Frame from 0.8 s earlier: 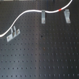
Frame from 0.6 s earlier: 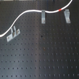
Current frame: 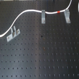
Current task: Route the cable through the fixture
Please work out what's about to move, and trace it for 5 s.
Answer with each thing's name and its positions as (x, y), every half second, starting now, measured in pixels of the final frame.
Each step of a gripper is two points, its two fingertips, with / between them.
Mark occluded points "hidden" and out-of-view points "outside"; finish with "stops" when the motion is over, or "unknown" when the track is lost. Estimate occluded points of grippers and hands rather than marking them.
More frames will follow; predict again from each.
white cable: (34, 11) (35, 11) (36, 11) (36, 11) (36, 11) (37, 11) (37, 11) (37, 11) (37, 11) stops
robot gripper: outside outside (69, 1)/(69, 0) (70, 2)/(70, 1) (69, 3)/(69, 2) (65, 7)/(64, 5) (65, 5)/(64, 4) (66, 2)/(65, 1) (64, 3)/(64, 1) (63, 3)/(63, 2) (61, 7)/(61, 6)

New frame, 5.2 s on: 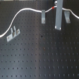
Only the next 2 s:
robot gripper: (60, 9)/(60, 8) (56, 9)/(56, 8) (55, 11)/(56, 10) (55, 14)/(55, 12) (56, 14)/(56, 12)

